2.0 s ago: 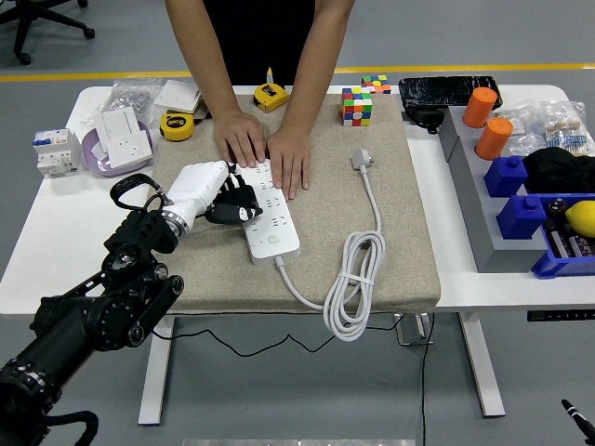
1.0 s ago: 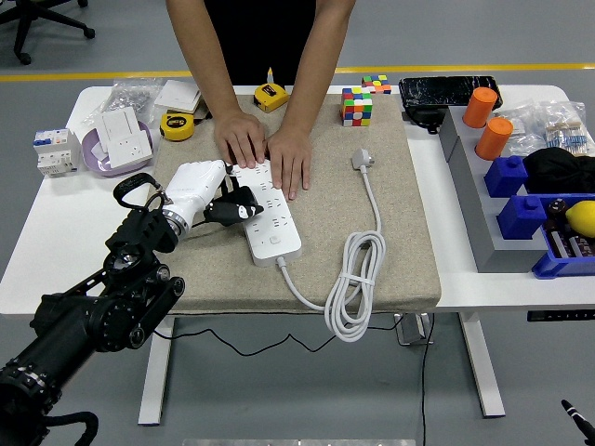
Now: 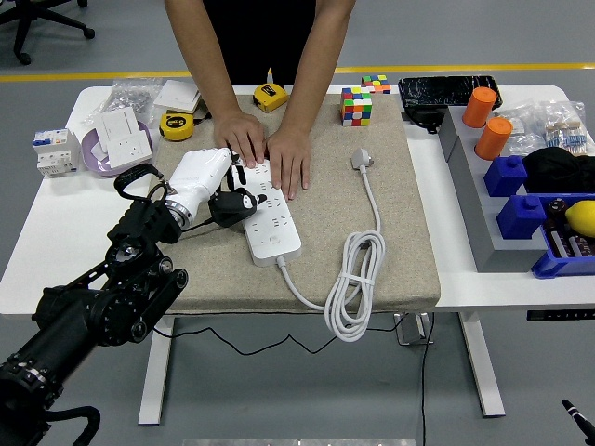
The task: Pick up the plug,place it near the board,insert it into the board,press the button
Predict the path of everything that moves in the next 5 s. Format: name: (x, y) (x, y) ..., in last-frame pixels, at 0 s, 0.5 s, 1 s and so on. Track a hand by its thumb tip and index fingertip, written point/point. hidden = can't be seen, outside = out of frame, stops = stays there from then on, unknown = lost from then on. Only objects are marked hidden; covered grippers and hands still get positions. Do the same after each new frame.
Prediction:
black power adapter plug: (233, 208) (233, 208) (233, 208) (233, 208) (232, 206) (226, 194) (212, 185) (194, 197) (191, 212) stops
left robot hand: (265, 198)/(244, 183) (255, 176)/(247, 166) (282, 196)/(258, 150) (267, 219)/(250, 183) (258, 217)/(245, 197) (253, 201)/(238, 183) (240, 192)/(224, 174) (222, 203)/(207, 185) (219, 223)/(206, 202) (221, 186)/(199, 158) (143, 103)/(138, 82)
human hand on the left: (266, 149)/(260, 162) (266, 149)/(261, 162) (266, 149)/(260, 162) (266, 149)/(260, 162) (266, 149)/(260, 162) (266, 149)/(260, 162) (267, 147)/(262, 161) (268, 144)/(266, 158) (262, 137)/(258, 152) (282, 33)/(279, 46) (290, 4)/(292, 16)
human hand on the right: (268, 154)/(276, 187) (268, 154)/(277, 187) (268, 154)/(277, 187) (268, 154)/(277, 187) (268, 154)/(277, 187) (268, 154)/(277, 187) (268, 152)/(278, 185) (269, 148)/(281, 182) (266, 115)/(289, 143) (290, 13)/(298, 18) (287, 13)/(294, 17)

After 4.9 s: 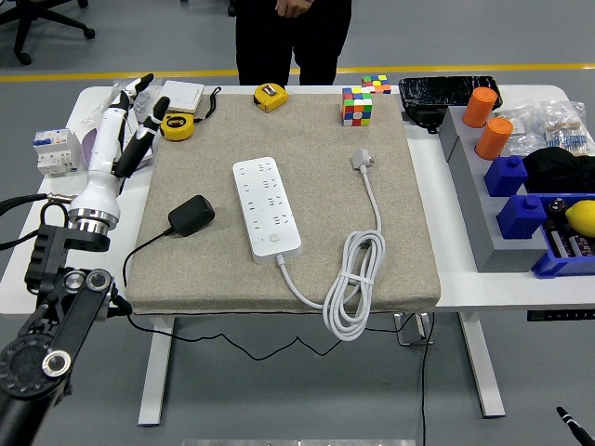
left robot hand: (165, 98)/(152, 75) (52, 119)/(85, 107) (38, 121)/(80, 112) (44, 121)/(86, 113) stops
right robot hand: (559, 408)/(593, 443) (553, 414)/(589, 444) (545, 415)/(583, 444) (542, 416)/(580, 444) stops
human hand on the left: (290, 4)/(292, 16) outside outside outside outside (219, 11)/(216, 17) (219, 0)/(214, 3) (237, 2)/(233, 6) outside outside outside
human hand on the right: (280, 12)/(287, 16) (316, 15)/(320, 20) (310, 19)/(317, 26) outside (325, 8)/(329, 15) (315, 14)/(322, 29) (343, 6)/(349, 16) (343, 13)/(349, 26) (341, 21)/(348, 33) (339, 24)/(346, 35) (315, 22)/(322, 33)

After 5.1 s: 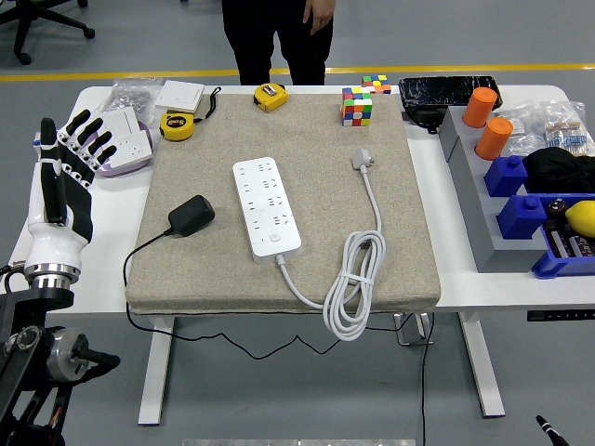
black power adapter plug: (192, 216) (192, 216) (192, 216) (192, 216) (192, 216) (192, 216) (192, 216) (192, 216) (192, 216) (193, 216) (210, 201)
left robot hand: (46, 119)/(87, 111) (46, 120)/(87, 112) (50, 122)/(90, 114) (51, 122)/(91, 114) (84, 126)/(106, 117) (197, 167)/(175, 135) (235, 214)/(209, 160) (218, 226)/(199, 178) (209, 227)/(195, 192) (208, 230)/(197, 201) (224, 216)/(214, 189)
human hand on the left: outside outside (210, 2)/(206, 7) (214, 19)/(213, 26) (244, 49)/(240, 56) (258, 126)/(254, 138) (267, 146)/(265, 159) stops
human hand on the right: (304, 22)/(311, 34) (276, 17)/(284, 33) (278, 26)/(284, 41) (296, 42)/(302, 55) (288, 45)/(301, 63) (259, 135)/(292, 174) (268, 149)/(286, 195) stops

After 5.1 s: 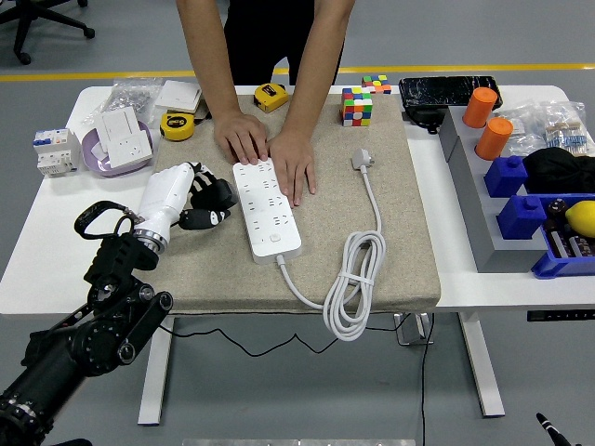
black power adapter plug: (214, 198) (243, 189) (246, 197) (240, 197) (235, 199) (232, 203) (230, 206) (230, 207) (230, 205) stops
left robot hand: (229, 213)/(218, 185) (253, 206)/(249, 175) (256, 215)/(254, 183) (250, 215)/(248, 183) (244, 216)/(243, 184) (242, 218)/(242, 187) (242, 221)/(242, 191) (242, 222)/(243, 192) (242, 220)/(244, 190) (240, 217)/(251, 174) (237, 220)/(247, 177)
right robot hand: (538, 414)/(575, 444) (540, 414)/(577, 444) (541, 413)/(579, 443) (542, 412)/(583, 442) stops

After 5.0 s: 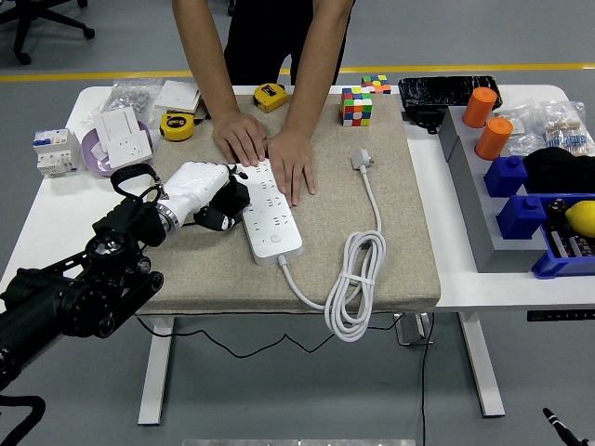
left robot hand: (237, 220)/(247, 177) (238, 224)/(238, 190) (240, 228)/(239, 194) (237, 227)/(238, 193) (237, 228)/(237, 194) (237, 229)/(237, 194) (236, 229)/(236, 194) (237, 226)/(240, 191) (237, 223)/(245, 185) (238, 226)/(243, 180) (223, 197)/(226, 159)

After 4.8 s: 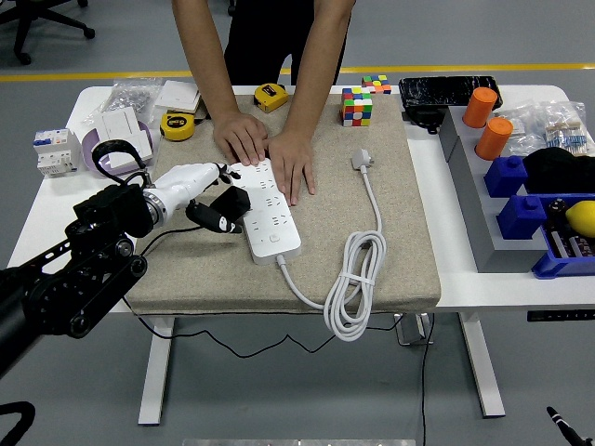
left robot hand: (241, 230)/(239, 177) (195, 148)/(207, 134) (213, 184)/(196, 173) (251, 223)/(216, 194) (263, 239)/(225, 200) (267, 241)/(229, 198) (275, 241)/(243, 194) (281, 242)/(250, 190) (284, 245)/(257, 194) (290, 250)/(263, 199) (323, 229)/(296, 169)
right robot hand: (549, 408)/(591, 439) (546, 414)/(586, 444) (547, 415)/(586, 444) (548, 417)/(587, 444) (549, 415)/(588, 444) (549, 415)/(589, 444) (556, 412)/(593, 444) (561, 411)/(593, 444) stops

